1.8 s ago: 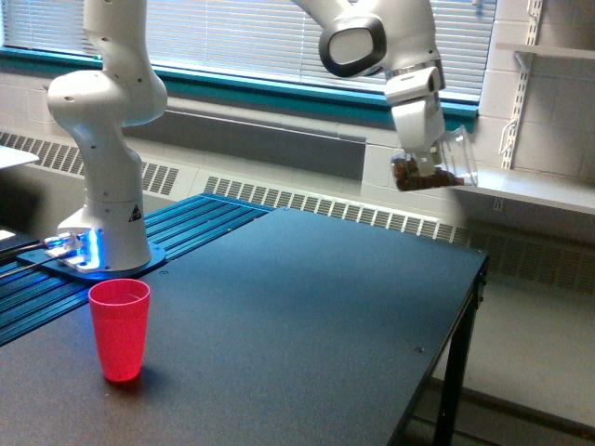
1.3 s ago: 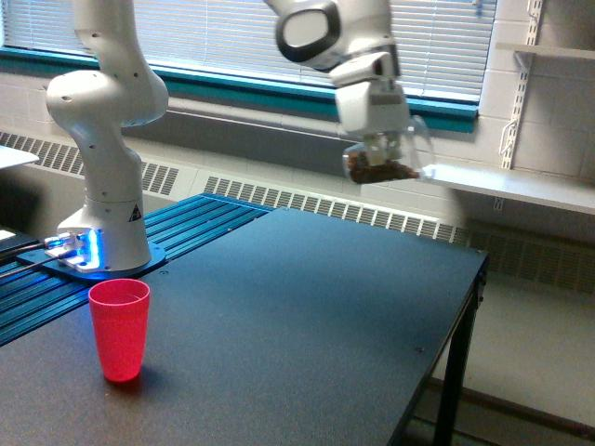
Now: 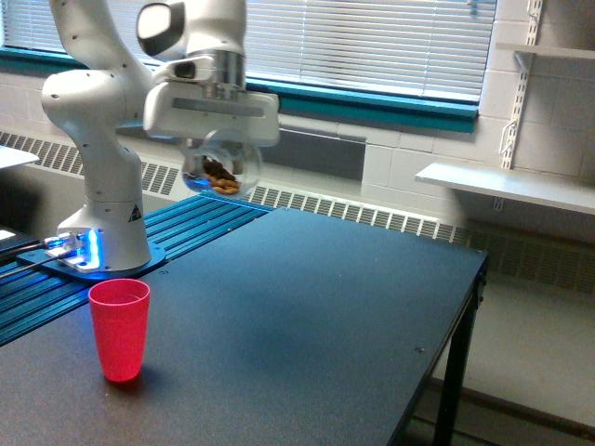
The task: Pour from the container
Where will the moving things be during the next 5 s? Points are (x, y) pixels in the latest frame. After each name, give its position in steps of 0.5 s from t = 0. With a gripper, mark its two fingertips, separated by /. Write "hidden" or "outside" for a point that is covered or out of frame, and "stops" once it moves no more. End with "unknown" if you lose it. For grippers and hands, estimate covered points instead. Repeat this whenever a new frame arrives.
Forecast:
clear plastic cup: (221, 166) (178, 178) (136, 182) (107, 184) (101, 197) (101, 212) (101, 224) (104, 226) (107, 228) (112, 232) (117, 237)
gripper: (214, 172)/(219, 173) (174, 178)/(180, 178) (135, 190)/(140, 190) (108, 188)/(114, 188) (102, 201)/(108, 202) (97, 216)/(103, 216) (107, 226)/(113, 226) (114, 232)/(119, 232) (112, 228)/(118, 228) (117, 228)/(123, 228) (124, 234)/(129, 234)

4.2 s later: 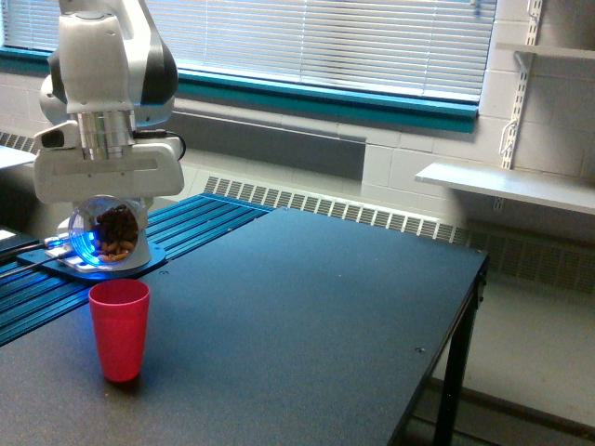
clear plastic cup: (108, 229) (115, 235) (118, 239) (118, 241) (116, 243) (116, 244) (118, 246) (118, 247) (119, 247) stops
gripper: (113, 227)/(118, 227) (121, 231)/(126, 230) (123, 235)/(129, 235) (124, 236)/(129, 236) (123, 237)/(128, 237) (123, 239)/(128, 239) (125, 240)/(130, 240) (125, 241)/(130, 241) (126, 241)/(131, 240) (128, 239)/(134, 239) (131, 238)/(136, 238)

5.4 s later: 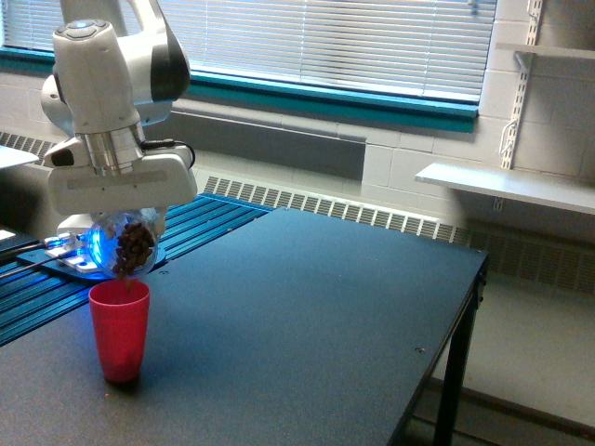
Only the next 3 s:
clear plastic cup: (124, 241) (126, 240) (129, 239) (133, 239) (137, 241) stops
gripper: (132, 234)/(137, 234) (133, 230)/(138, 230) (134, 233)/(139, 232) (137, 232)/(142, 232) (141, 233)/(146, 232) stops

